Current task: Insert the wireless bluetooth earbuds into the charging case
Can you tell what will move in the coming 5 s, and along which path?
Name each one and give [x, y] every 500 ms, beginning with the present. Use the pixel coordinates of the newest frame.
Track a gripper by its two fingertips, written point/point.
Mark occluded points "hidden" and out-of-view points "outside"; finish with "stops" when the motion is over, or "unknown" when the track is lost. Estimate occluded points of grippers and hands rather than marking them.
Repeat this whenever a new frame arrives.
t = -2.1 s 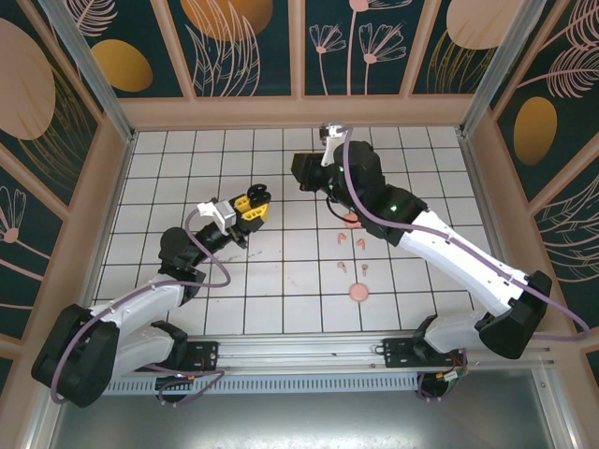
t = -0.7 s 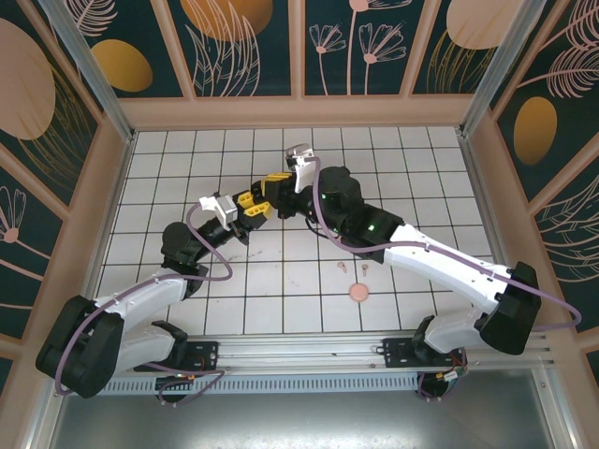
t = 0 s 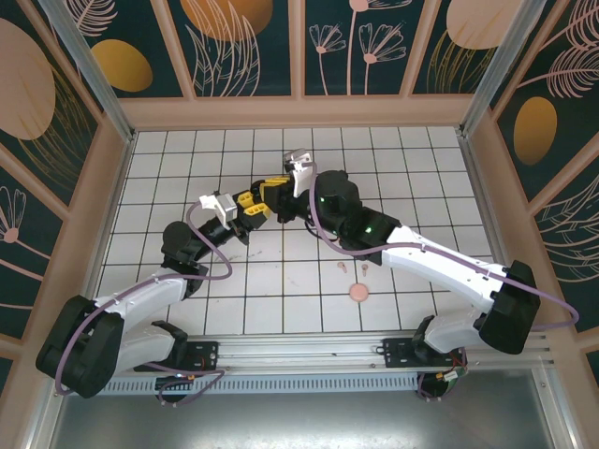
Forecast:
black round charging case: [261, 192] [262, 192] [270, 198] [275, 204] [278, 204] [278, 203] [271, 224] [276, 230] stops
robot's left gripper: [267, 195]/[270, 201] [267, 195]/[270, 201] [273, 203]/[276, 208] [277, 203]/[280, 209] [280, 206]/[283, 211] [279, 207]/[283, 209] [272, 229]/[276, 229] [266, 224]/[277, 222] [240, 188]/[264, 188] [221, 175]/[247, 170] [222, 180]/[248, 173]
robot's right gripper: [263, 187]/[266, 185] [270, 177]/[289, 170] [277, 142]/[281, 141] [268, 182]/[269, 182] [295, 192]/[295, 192] [341, 218]/[352, 221] [352, 229]/[371, 234] [355, 219]/[378, 226] [361, 214]/[388, 221] [345, 210]/[372, 209] [343, 216]/[369, 212]

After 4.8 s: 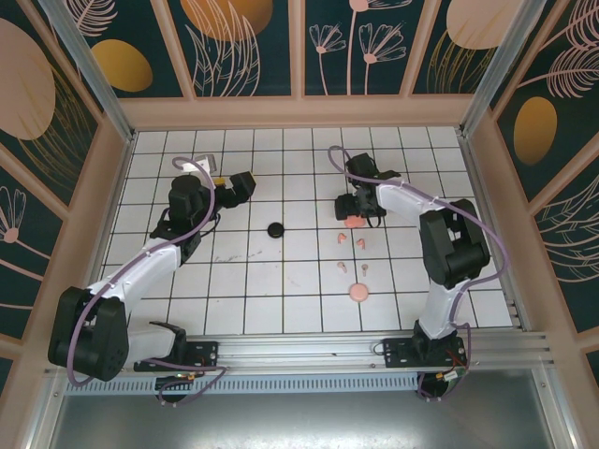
pink rectangular charging case: [354, 220] [354, 220] [353, 220] [338, 206] [307, 184] [292, 182] [286, 179] [285, 178] [285, 178] [287, 181] [290, 188]
robot's left gripper: [224, 179]/[250, 174] [218, 180]/[245, 173] [218, 181]/[243, 171] [229, 193]/[250, 186] [258, 196]/[272, 196] [275, 193]/[283, 194] [281, 185]/[287, 186] [283, 183]/[287, 184] [285, 183]/[286, 184] [284, 184]/[286, 185] [288, 192]/[290, 193]
robot's right gripper: [344, 213]/[370, 210] [343, 219]/[366, 216] [345, 220]/[362, 218] [333, 206]/[350, 208] [299, 174]/[313, 184] [287, 169]/[299, 182] [282, 171]/[294, 184] [280, 172]/[292, 185] [281, 172]/[292, 185] [299, 155]/[316, 175] [314, 181]/[333, 182]

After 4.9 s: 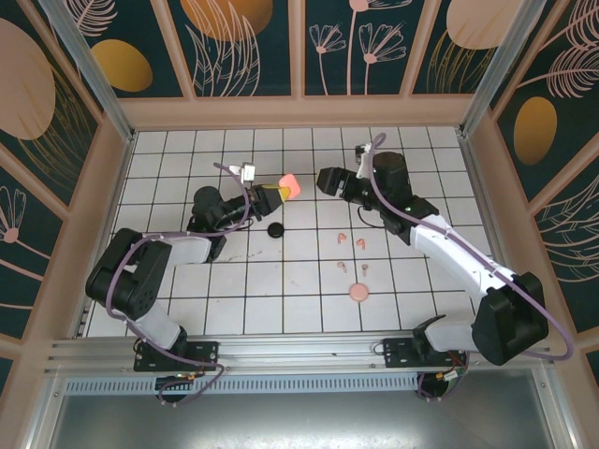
pink rectangular charging case: [289, 186] [291, 195] [292, 197] [292, 194] [288, 189] [285, 184] [284, 181] [284, 181] [292, 170] [305, 163] [313, 173]
robot's left gripper: [287, 189]/[288, 190] [290, 201]/[291, 202] [290, 200]/[291, 201] [288, 198]/[289, 200] [285, 194]/[286, 196] [280, 186]/[281, 188] [282, 186]/[282, 188] [282, 186]/[282, 188] [282, 181]/[285, 189] [273, 167]/[286, 181] [288, 173]/[294, 193]
robot's right gripper: [319, 176]/[338, 181] [303, 195]/[317, 190] [298, 199]/[310, 195] [314, 200]/[325, 199] [309, 193]/[314, 193] [300, 187]/[304, 188] [294, 179]/[297, 180] [293, 180]/[294, 180] [292, 175]/[293, 175] [320, 154]/[321, 154] [324, 168]/[324, 168]

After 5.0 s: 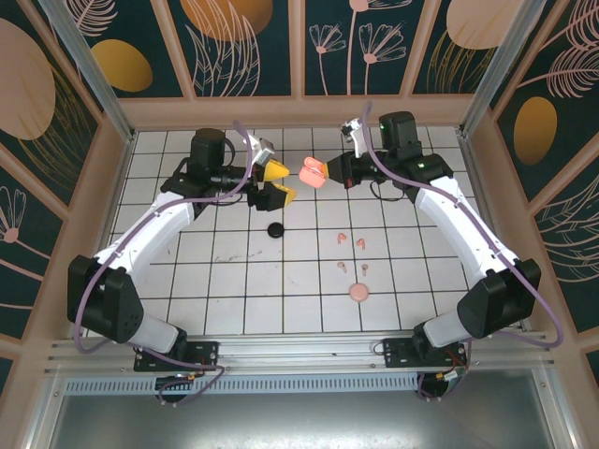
pink rectangular charging case: [313, 173] [306, 180] [299, 181] [296, 178] [287, 175] [272, 174] [263, 174] [254, 174] stops
robot's left gripper: [288, 173]/[294, 193] [294, 175]/[295, 193] [296, 178]/[297, 190] [297, 182]/[297, 186] [293, 183]/[294, 186] [267, 176]/[271, 181] [259, 176]/[263, 181] stops
robot's right gripper: [324, 168]/[324, 168] [315, 174]/[316, 174] [306, 177]/[306, 177] [306, 174]/[306, 174] [315, 167]/[330, 162] [340, 207]/[358, 211] [334, 227]/[351, 231] [336, 232]/[350, 236] [335, 232]/[346, 235] [335, 233]/[344, 236] [332, 233]/[338, 234]

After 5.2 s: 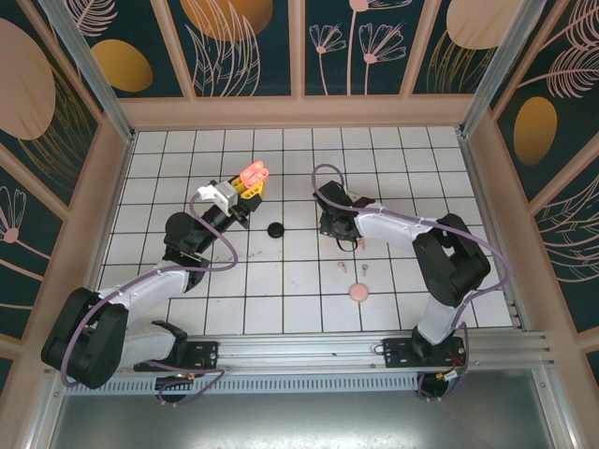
pink rectangular charging case: [254, 175] [254, 175] [255, 175] [255, 175] [255, 175] [256, 178] [262, 184] [279, 185] [282, 184] [267, 178] [257, 174]
robot's left gripper: [257, 177]/[262, 182] [258, 178]/[263, 182] [258, 178]/[263, 183] [258, 178]/[263, 183] [258, 178]/[263, 183] [259, 179]/[264, 184] [262, 188]/[267, 193] [279, 192]/[283, 197] [291, 187]/[294, 192] [267, 183]/[272, 186] [259, 178]/[264, 181]
robot's right gripper: [332, 227]/[337, 228] [330, 234]/[335, 234] [325, 234]/[336, 235] [325, 234]/[334, 236] [325, 235]/[331, 235] [322, 220]/[327, 221] [318, 186]/[324, 188] [310, 167]/[315, 169] [303, 164]/[308, 165] [316, 197]/[321, 197] [324, 235]/[329, 235]

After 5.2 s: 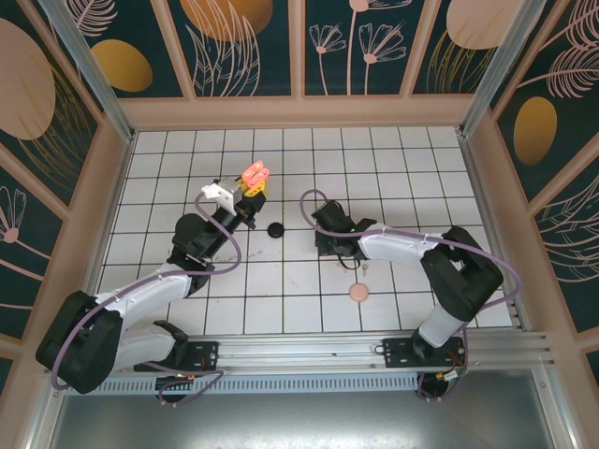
pink rectangular charging case: [256, 174] [254, 173] [253, 173] [254, 174] [254, 174] [254, 174] [253, 175] [255, 177] [259, 182] [264, 188] [272, 181]
robot's left gripper: [258, 178]/[264, 181] [257, 177]/[262, 180] [256, 177]/[261, 180] [258, 177]/[263, 180] [257, 176]/[262, 180] [257, 177]/[262, 180] [256, 177]/[262, 181] [257, 178]/[262, 181] [261, 183]/[266, 187] [265, 190]/[270, 195] [274, 185]/[278, 190]
robot's right gripper: [324, 242]/[329, 241] [323, 244]/[332, 243] [315, 231]/[333, 232] [324, 237]/[339, 241] [320, 241]/[334, 244] [320, 245]/[333, 247] [321, 246]/[333, 248] [324, 247]/[332, 248] [313, 223]/[320, 225] [300, 169]/[307, 169] [292, 170]/[298, 167]

